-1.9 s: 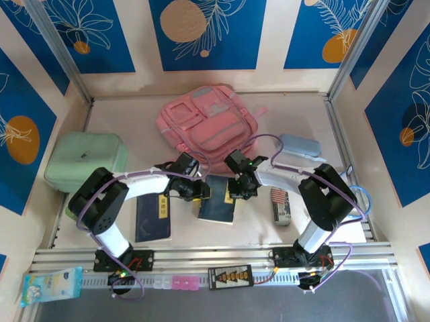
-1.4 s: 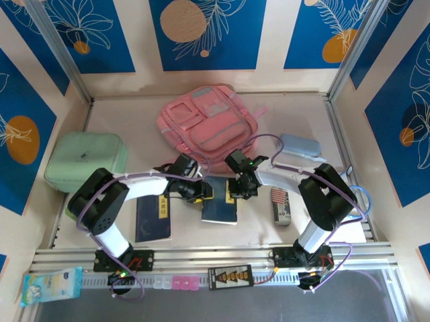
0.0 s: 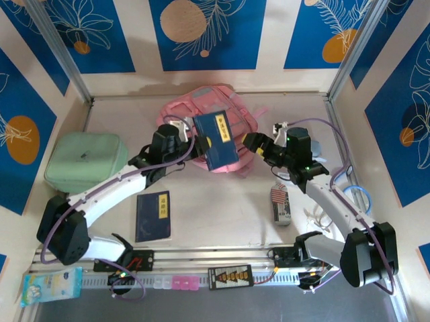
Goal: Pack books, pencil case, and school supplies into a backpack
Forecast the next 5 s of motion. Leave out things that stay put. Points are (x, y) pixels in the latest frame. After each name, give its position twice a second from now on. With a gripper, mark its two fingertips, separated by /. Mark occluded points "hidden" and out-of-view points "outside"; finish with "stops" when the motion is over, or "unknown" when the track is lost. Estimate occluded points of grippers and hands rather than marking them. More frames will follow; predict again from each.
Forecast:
pink backpack: (207, 129) (207, 129) (207, 129) (207, 129) (207, 129) (207, 129) (207, 129) (207, 129) (208, 129) (212, 134) (214, 136)
dark blue book with yellow label: (216, 140) (224, 109) (233, 113) (242, 117) (252, 121) (263, 127) (274, 134) (277, 139) (279, 143) (269, 148) (246, 140)
robot's left gripper: (208, 141)/(209, 140) (216, 113)/(216, 112) (222, 107)/(222, 106) (218, 119)/(219, 116) (202, 128)/(223, 128) (207, 133)/(222, 145) (219, 132)/(230, 141) (221, 135)/(228, 141) (224, 132)/(225, 132) (220, 113)/(220, 113) (220, 111)/(220, 112)
robot's right gripper: (248, 134)/(262, 145) (236, 123)/(239, 138) (238, 109)/(235, 121) (240, 117)/(240, 119) (262, 125)/(262, 127) (270, 137)/(271, 139) (282, 137)/(283, 139) (286, 143)/(287, 144) (288, 146)/(289, 148) (288, 153)/(289, 154) (249, 140)/(250, 142)

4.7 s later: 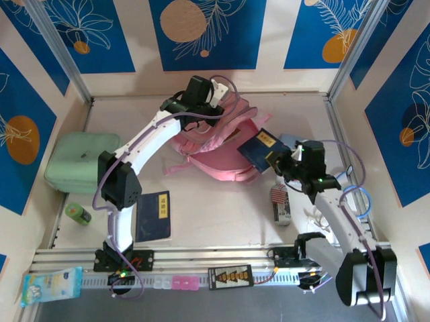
pink backpack: (214, 136) (214, 136) (213, 134) (208, 134) (203, 135) stops
dark blue book with yellow label: (263, 150) (235, 133) (214, 125) hidden hidden hidden hidden hidden hidden hidden hidden
navy book with yellow label: (153, 217) (153, 217) (153, 217) (153, 217) (153, 217) (155, 216) (163, 213) (184, 199) stops
robot's left gripper: (220, 111)/(220, 111) (218, 110)/(219, 110) (216, 107)/(217, 107) (212, 106)/(212, 106) (182, 134)/(199, 133) (148, 193)/(169, 186) (165, 209)/(183, 200) (183, 195)/(200, 186) (162, 195)/(179, 189) (164, 203)/(176, 198) (166, 202)/(175, 199)
robot's right gripper: (273, 154)/(274, 155) (241, 133)/(242, 135) (223, 120)/(225, 125) (240, 127)/(245, 140) (268, 140)/(281, 157) (247, 136)/(265, 148) (243, 137)/(260, 148) (234, 143)/(251, 151) (200, 177)/(216, 175) (197, 186)/(209, 183) (199, 189)/(206, 187)

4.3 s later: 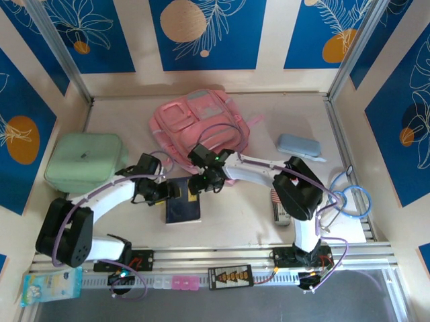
navy book with yellow label: (183, 200) (185, 200) (187, 200) (189, 198) (189, 197) (179, 184) (184, 141) (196, 108) (202, 100) (216, 106) (237, 116)
robot's left gripper: (163, 200)/(177, 195) (165, 202)/(175, 199) (169, 203)/(177, 199) (177, 195)/(182, 191) (178, 196)/(180, 195) (167, 188)/(168, 187) (174, 141)/(174, 141) (187, 110)/(188, 109) (194, 106)/(194, 105) (195, 111)/(196, 110) (193, 121)/(201, 112)
robot's right gripper: (197, 185)/(210, 181) (199, 189)/(207, 186) (200, 189)/(206, 187) (203, 188)/(207, 186) (204, 187)/(208, 186) (205, 176)/(219, 174) (215, 141)/(228, 148) (226, 116)/(230, 133) (219, 105)/(218, 123) (218, 105)/(216, 113) (228, 112)/(228, 113)

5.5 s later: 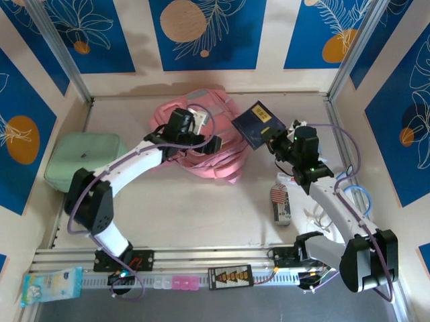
pink backpack: (200, 135) (200, 135) (200, 135) (201, 136) (204, 142) (206, 145) stops
navy book with yellow label: (259, 125) (263, 130) (268, 134) (273, 138) (263, 150) (244, 150) (230, 144) (219, 139) (208, 135) hidden hidden
robot's left gripper: (198, 135)/(219, 141) (207, 132)/(224, 143) (211, 138)/(222, 147) (216, 137)/(216, 137) (208, 123)/(209, 123) (209, 122)/(210, 122) (211, 122)/(212, 122) (212, 121)/(213, 121) (211, 118)/(212, 118) (212, 118)/(212, 119) (206, 127)/(223, 130)
robot's right gripper: (269, 128)/(270, 129) (279, 134)/(280, 136) (281, 137)/(282, 139) (284, 140)/(285, 142) (281, 152)/(282, 154) (252, 154)/(253, 156) (236, 139)/(237, 141) (228, 137)/(229, 138) (214, 131)/(217, 137) (234, 138)/(239, 152) (265, 149)/(273, 163)

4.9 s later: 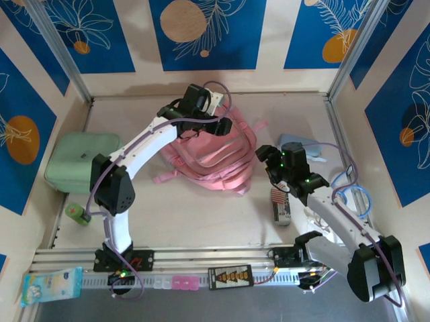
pink backpack: (209, 144) (208, 144) (208, 144) (208, 144) (205, 139) (208, 135) (212, 134) stops
robot's left gripper: (213, 121)/(228, 125) (160, 150)/(173, 142) (160, 152)/(170, 145) (163, 151)/(167, 148) (164, 151)/(164, 151) (174, 154)/(174, 154) (181, 149)/(181, 149) (181, 149)/(181, 149) stops
robot's right gripper: (264, 148)/(271, 162) (252, 157)/(264, 169) (245, 164)/(258, 174) (245, 168)/(257, 177) (244, 150)/(255, 158) (256, 136)/(267, 143) (221, 156)/(228, 157) (200, 157)/(204, 158) (201, 154)/(207, 154) (204, 155)/(210, 155) (207, 155)/(208, 155)

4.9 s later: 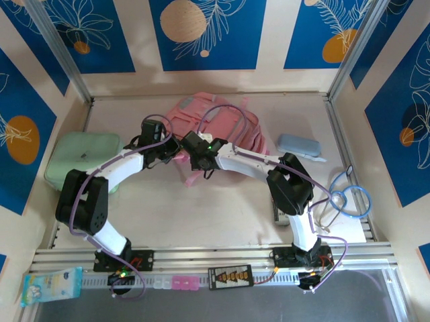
robot's right gripper: (206, 155)/(207, 155) (229, 163)/(230, 163) (230, 163)/(235, 163) (224, 163)/(233, 163) (224, 161)/(229, 161) (237, 164)/(238, 164) (243, 165)/(249, 166) (235, 163)/(243, 163) (236, 161)/(240, 162) (240, 165)/(244, 165) (236, 163)/(240, 162)

